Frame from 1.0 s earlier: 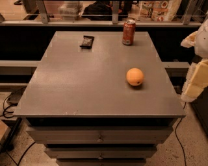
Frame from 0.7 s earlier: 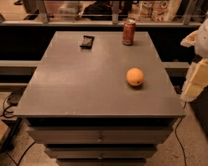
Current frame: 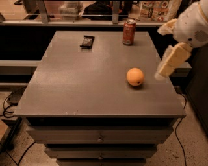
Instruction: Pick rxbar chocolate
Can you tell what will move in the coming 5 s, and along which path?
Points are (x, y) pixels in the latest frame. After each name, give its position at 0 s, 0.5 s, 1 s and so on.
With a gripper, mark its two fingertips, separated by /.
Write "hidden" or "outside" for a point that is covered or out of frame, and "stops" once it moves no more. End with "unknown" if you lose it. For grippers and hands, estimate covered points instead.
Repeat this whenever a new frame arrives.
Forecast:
robot gripper: (159, 77)/(159, 70) (134, 67)/(135, 61) (117, 61)/(118, 56) (109, 58)/(107, 54) (102, 56)/(100, 53) (97, 55)/(95, 51) (95, 54)/(93, 51) (90, 54)/(88, 51) (84, 53)/(83, 51) (81, 54)/(80, 51) (79, 54)/(78, 51)

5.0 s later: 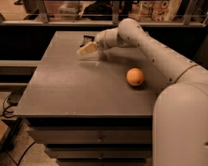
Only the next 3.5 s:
black chocolate rxbar: (87, 42) (87, 42) (86, 43) (84, 44) (83, 44) (83, 44) (77, 24) (72, 5)
robot gripper: (79, 54)/(78, 51) (76, 53)/(76, 50) (75, 50)/(76, 47) (75, 47)/(77, 45) (77, 47)/(77, 44) (77, 46)/(77, 44) (73, 26)/(73, 24) (69, 6)/(69, 3)

